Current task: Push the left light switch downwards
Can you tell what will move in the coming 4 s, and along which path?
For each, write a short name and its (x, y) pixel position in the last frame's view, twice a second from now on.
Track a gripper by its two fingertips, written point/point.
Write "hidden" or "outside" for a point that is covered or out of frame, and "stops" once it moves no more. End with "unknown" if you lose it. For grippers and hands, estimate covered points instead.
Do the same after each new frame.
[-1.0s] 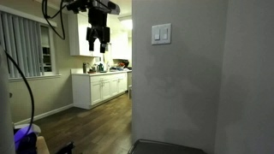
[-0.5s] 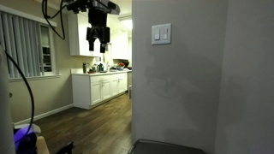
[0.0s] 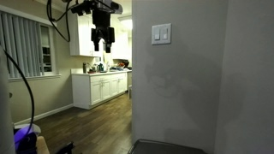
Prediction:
gripper: (107, 53)/(97, 52) (129, 53)/(118, 53) (135, 51)/(128, 51) (139, 43)/(138, 44) (147, 39)/(147, 39) (153, 38)/(153, 38) (156, 38)/(155, 38) (156, 39)/(155, 39) (152, 46)/(152, 46)

